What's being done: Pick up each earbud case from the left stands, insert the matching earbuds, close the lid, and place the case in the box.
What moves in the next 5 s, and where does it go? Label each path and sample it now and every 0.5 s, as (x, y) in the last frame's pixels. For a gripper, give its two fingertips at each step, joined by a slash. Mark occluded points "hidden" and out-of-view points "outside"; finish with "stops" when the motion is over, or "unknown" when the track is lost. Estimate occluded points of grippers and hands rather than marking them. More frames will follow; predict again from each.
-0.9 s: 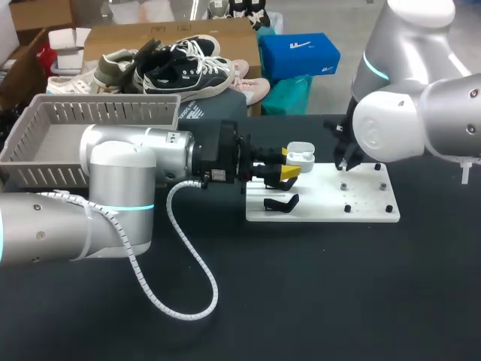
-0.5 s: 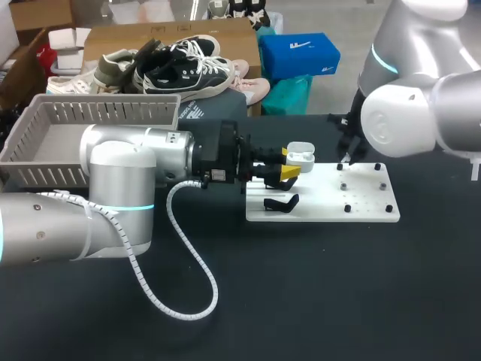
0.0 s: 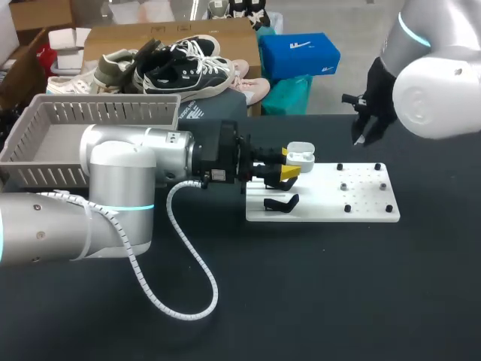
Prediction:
white earbud: (359, 141) (354, 126) (321, 138) (311, 141) (306, 142) (304, 142) (297, 144) (296, 147) (296, 150) (296, 151) (296, 155)
robot's right gripper: (357, 141)/(364, 143) (349, 128)/(357, 128) (317, 142)/(325, 140) (298, 142)/(305, 140) (295, 142)/(303, 141) (300, 145)/(307, 143) (293, 146)/(300, 143) (293, 151)/(300, 148) stops

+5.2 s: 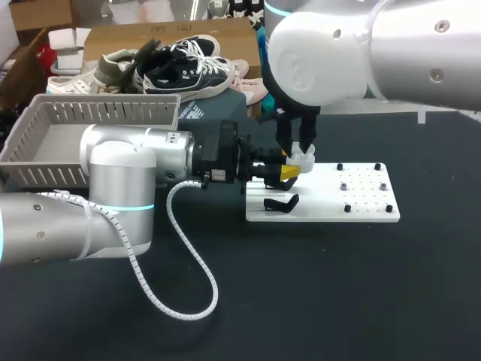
white earbud case: (301, 158) (301, 158) (301, 158) (301, 158) (301, 158) (299, 158) (289, 156) (279, 153) (229, 145) (180, 136) (150, 131)
robot's left gripper: (299, 159)/(299, 169) (299, 159)/(299, 169) (299, 159)/(299, 169) (299, 159)/(299, 169) (299, 159)/(299, 169) (299, 159)/(299, 169) (299, 159)/(299, 169) (275, 151)/(276, 160) (222, 142)/(224, 151) (167, 135)/(172, 142) (131, 134)/(138, 139)
robot's right gripper: (291, 154)/(302, 150) (287, 146)/(309, 139) (298, 121)/(343, 117) (307, 134)/(351, 132) (306, 142)/(350, 138) (307, 145)/(352, 141) (311, 131)/(356, 130) (328, 129)/(371, 133) (337, 141)/(379, 146) stops

